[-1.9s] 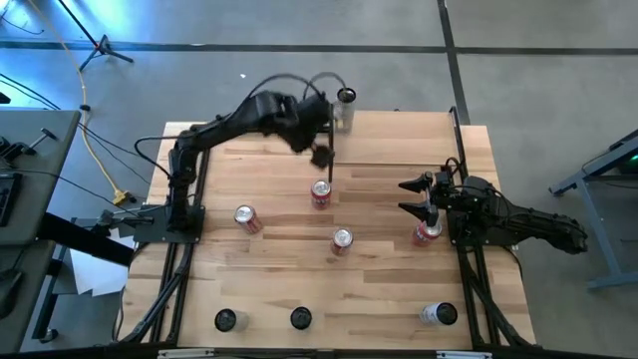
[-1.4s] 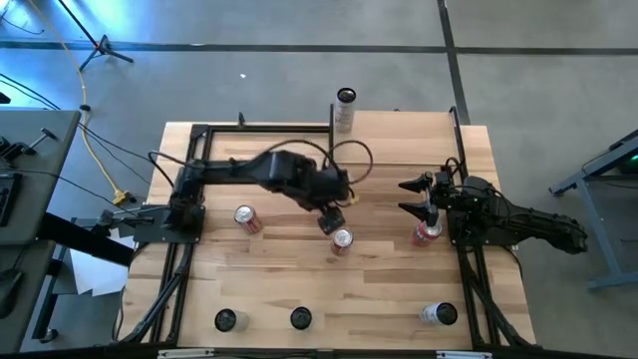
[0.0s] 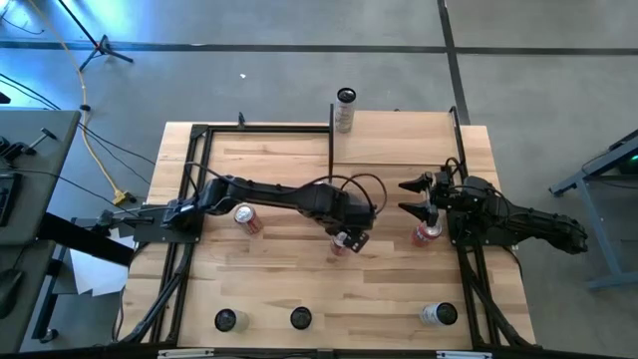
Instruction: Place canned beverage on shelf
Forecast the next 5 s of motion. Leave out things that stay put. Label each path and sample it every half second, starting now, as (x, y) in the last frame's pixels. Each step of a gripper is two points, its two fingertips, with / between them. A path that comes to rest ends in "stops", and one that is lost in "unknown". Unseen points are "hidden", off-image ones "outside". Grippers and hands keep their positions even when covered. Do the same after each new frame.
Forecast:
red soda can: (341, 242) (341, 242) (341, 242) (340, 240) (339, 234) (336, 210) (334, 185) hidden hidden hidden (344, 143)
robot's left gripper: (332, 225)/(349, 238) (332, 231)/(349, 245) (332, 236)/(349, 248) (331, 236)/(345, 245) (332, 225)/(347, 233) (330, 204)/(344, 212) (328, 177)/(342, 187) (332, 158)/(345, 169) (331, 144)/(343, 156) (330, 139)/(343, 147) (329, 133)/(343, 139)

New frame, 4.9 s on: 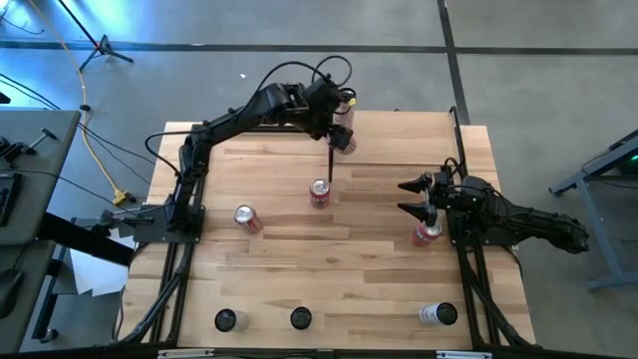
red soda can: (344, 142) (346, 148) (346, 188) (335, 223) (368, 245) (398, 242) (388, 241) (378, 241) (402, 239) (398, 237) (357, 245)
robot's left gripper: (329, 134)/(343, 140) (332, 140)/(345, 147) (332, 177)/(343, 188) (320, 213)/(330, 227) (354, 235)/(365, 250) (388, 231)/(397, 250) (378, 223)/(387, 239) (361, 228)/(368, 244) (396, 225)/(397, 245) (393, 222)/(392, 244) (340, 237)/(349, 252)

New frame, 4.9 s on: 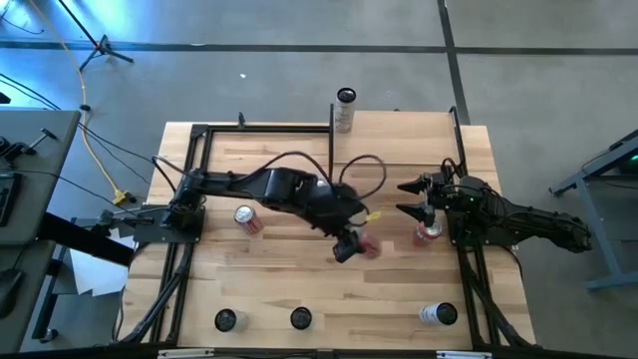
red soda can: (365, 244) (325, 249) (333, 248) (341, 245) (344, 240) (347, 236) stops
robot's left gripper: (351, 231)/(359, 247) (317, 245)/(330, 258) (323, 245)/(337, 257) (337, 235)/(351, 246) (341, 219)/(356, 228) (340, 223)/(356, 234) (338, 220)/(358, 235) (319, 194)/(344, 211) (309, 194)/(336, 205) (306, 187)/(330, 202) (311, 180)/(327, 197)

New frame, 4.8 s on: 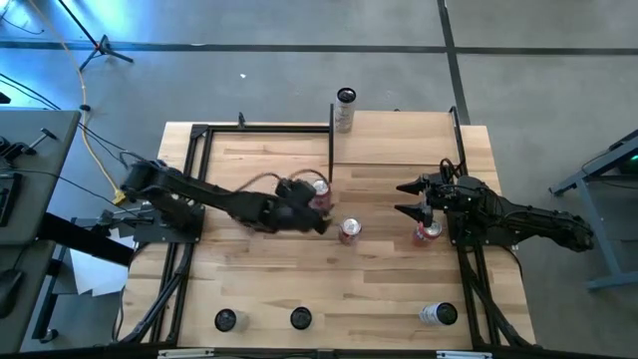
red soda can: (320, 194) (320, 194) (320, 194) (320, 194) (319, 193) (320, 192) (328, 190) (335, 188) (346, 171) (355, 155) (355, 146)
robot's left gripper: (312, 186)/(332, 203) (306, 187)/(319, 206) (308, 184)/(322, 204) (310, 178)/(327, 195) (313, 178)/(329, 194) (319, 182)/(328, 192) (323, 184)/(332, 195) (334, 173)/(344, 186) (349, 152)/(358, 167) (355, 138)/(364, 151) (356, 129)/(364, 141)

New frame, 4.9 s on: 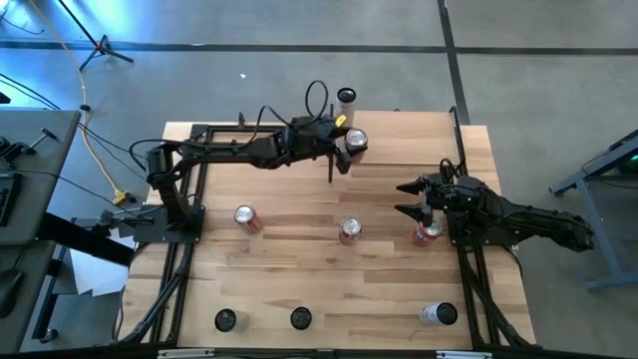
robot's left gripper: (355, 131)/(364, 143) (357, 127)/(365, 139) (357, 122)/(369, 138) (352, 121)/(365, 137) (318, 140)/(331, 157) (281, 154)/(297, 171) (285, 159)/(300, 176) (282, 159)/(299, 174) (283, 158)/(299, 177) stops
robot's right gripper: (395, 206)/(396, 188) (395, 206)/(396, 189) (395, 206)/(396, 189) (395, 205)/(396, 188) (395, 206)/(396, 188) (395, 206)/(396, 189) (395, 195)/(398, 183) (395, 190)/(398, 184) (402, 185)/(399, 176) (402, 166)/(416, 150) (368, 160)/(384, 143)

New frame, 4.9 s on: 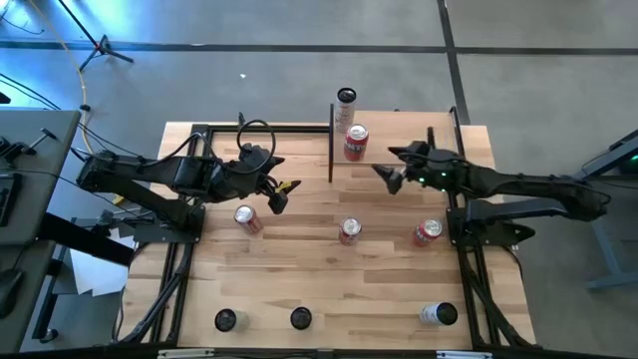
red soda can: (356, 143) (356, 143) (356, 142) (357, 141) (360, 136) (365, 129) (371, 121) (375, 118) stops
robot's right gripper: (372, 163)/(387, 148) (353, 156)/(370, 138) (348, 144)/(368, 131) (349, 140)/(367, 130) (351, 139)/(365, 131) (361, 128)/(375, 121) (366, 121)/(377, 114) (370, 119)/(380, 111) (370, 118)/(380, 108) stops

